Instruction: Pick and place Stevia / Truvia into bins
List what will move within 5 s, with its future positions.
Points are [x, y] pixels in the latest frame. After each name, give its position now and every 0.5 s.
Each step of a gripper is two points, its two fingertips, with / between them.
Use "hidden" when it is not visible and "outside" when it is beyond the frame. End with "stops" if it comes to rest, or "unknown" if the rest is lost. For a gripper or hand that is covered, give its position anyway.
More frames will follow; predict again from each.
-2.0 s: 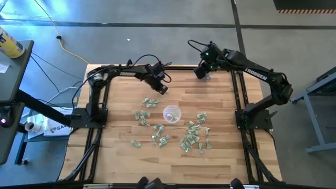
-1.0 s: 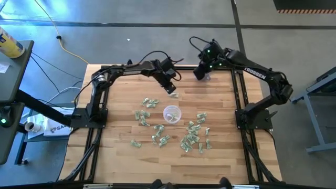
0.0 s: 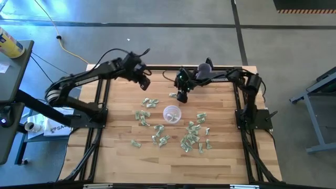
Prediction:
green sweetener packet: [174, 95] [173, 95] [174, 94] [174, 93] [172, 91] hidden hidden [173, 118] stops
robot's left gripper: [148, 80]/[150, 81] [144, 83]/[145, 84] [144, 83]/[145, 84] [143, 81]/[144, 82] [136, 83]/[137, 84] [136, 96]/[137, 97] [138, 93]/[143, 98] [142, 97]/[147, 101] [142, 99]/[146, 102] [143, 100]/[143, 100] [151, 103]/[151, 104]
robot's right gripper: [176, 96]/[177, 91] [174, 97]/[175, 91] [175, 98]/[176, 94] [178, 93]/[178, 93] [173, 98]/[173, 98] [174, 110]/[174, 107] [184, 103]/[188, 96] [186, 94]/[190, 87] [186, 93]/[190, 86] [185, 92]/[189, 85] [191, 97]/[197, 90]

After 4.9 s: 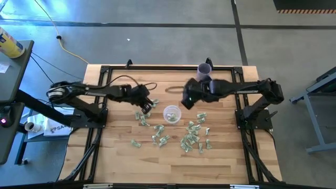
green sweetener packet: [154, 101] hidden hidden hidden hidden [154, 101] hidden hidden hidden hidden [175, 114]
green sweetener packet: [151, 106] hidden hidden hidden [151, 106] [151, 106] hidden [151, 105] hidden hidden [173, 117]
robot's left gripper: [149, 102]/[149, 102] [164, 106]/[164, 107] [173, 112]/[174, 113] [163, 110]/[167, 115] [154, 93]/[156, 97] [155, 94]/[156, 101] [155, 97]/[156, 103] [156, 97]/[157, 98] [166, 102]/[167, 103] [176, 109]/[178, 111] [163, 107]/[166, 113]
robot's right gripper: [189, 94]/[195, 87] [210, 105]/[214, 97] [219, 107]/[224, 100] [213, 105]/[218, 98] [210, 100]/[216, 94] [210, 94]/[217, 89] [210, 94]/[216, 89] [210, 94]/[216, 89] [209, 97]/[215, 90] [207, 107]/[212, 100] [203, 118]/[205, 110]

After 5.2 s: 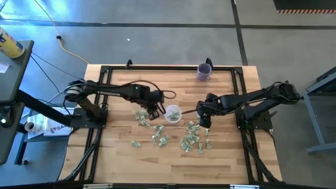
green sweetener packet: [202, 115] [201, 115] [201, 115] [201, 115] [201, 115] [201, 115] [201, 115] [201, 115] [201, 114] [190, 107] hidden
robot's left gripper: [153, 103]/[155, 108] [153, 102]/[153, 107] [150, 103]/[150, 108] [152, 103]/[153, 104] [166, 107]/[166, 108] [173, 113]/[174, 115] [167, 104]/[169, 111] [153, 99]/[155, 104] [151, 94]/[154, 99] [145, 100]/[149, 104] [134, 109]/[139, 111]
robot's right gripper: [200, 115]/[203, 108] [201, 113]/[203, 105] [201, 111]/[204, 103] [201, 110]/[204, 103] [205, 111]/[209, 103] [212, 117]/[216, 109] [201, 119]/[203, 111] [200, 118]/[201, 111] [201, 114]/[201, 111] [189, 106]/[189, 106] [174, 113]/[174, 112]

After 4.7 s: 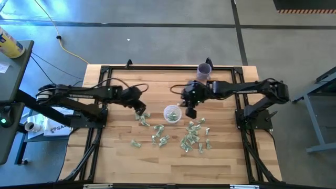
green sweetener packet: [182, 104] hidden hidden [172, 115] [172, 115] hidden [172, 115] stops
green sweetener packet: [138, 115] [138, 115] hidden hidden hidden hidden [173, 114] stops
green sweetener packet: [201, 121] [201, 121] [201, 121] [201, 121] [201, 121] [201, 121] hidden [201, 121] [195, 119] [186, 115] [177, 111]
robot's left gripper: [141, 103]/[144, 106] [134, 108]/[139, 110] [134, 112]/[141, 115] [139, 114]/[139, 114] [166, 100]/[167, 100] [173, 109]/[175, 112] [160, 102]/[165, 107] [147, 101]/[151, 104] [136, 98]/[139, 100] [137, 107]/[140, 108] [139, 105]/[141, 107]
robot's right gripper: [180, 107]/[180, 107] [174, 112]/[174, 108] [185, 105]/[187, 96] [191, 106]/[194, 97] [205, 106]/[210, 98] [208, 118]/[210, 108] [204, 125]/[203, 115] [201, 126]/[200, 119] [202, 119]/[202, 116] [190, 110]/[190, 110] [174, 113]/[173, 111]

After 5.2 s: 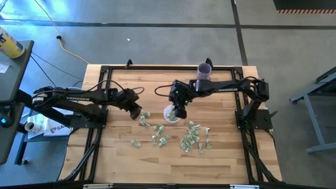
green sweetener packet: [145, 114] [145, 114] [145, 114] hidden hidden hidden [174, 115] stops
robot's left gripper: [139, 108]/[141, 110] [143, 109]/[145, 115] [145, 110]/[146, 116] [149, 110]/[149, 111] [168, 103]/[168, 104] [173, 113]/[173, 115] [169, 111]/[170, 114] [160, 114]/[161, 118] [155, 115]/[156, 119] [150, 109]/[152, 113] [146, 106]/[148, 110]
robot's right gripper: [173, 110]/[173, 105] [188, 105]/[189, 94] [192, 105]/[194, 95] [199, 109]/[201, 98] [211, 118]/[216, 109] [211, 121]/[216, 112] [210, 125]/[211, 115] [210, 134]/[205, 125] [207, 133]/[205, 128] [200, 124]/[200, 124] [175, 111]/[175, 111]

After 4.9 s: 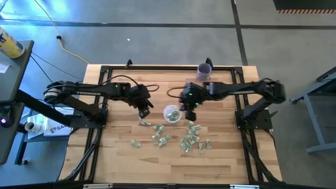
green sweetener packet: [142, 120] hidden hidden hidden hidden hidden hidden hidden [175, 113] stops
robot's left gripper: [147, 105]/[149, 109] [141, 110]/[143, 114] [142, 117]/[141, 121] [144, 114]/[141, 123] [140, 120]/[140, 121] [144, 117]/[144, 118] [169, 106]/[169, 108] [157, 110]/[160, 118] [148, 115]/[147, 122] [148, 114]/[147, 121] [146, 118]/[146, 119]
robot's right gripper: [180, 111]/[180, 110] [173, 113]/[173, 109] [191, 108]/[192, 98] [199, 114]/[199, 102] [203, 116]/[203, 104] [208, 115]/[211, 104] [210, 116]/[213, 105] [213, 120]/[216, 108] [212, 118]/[216, 106] [209, 117]/[214, 107] [206, 115]/[211, 106]

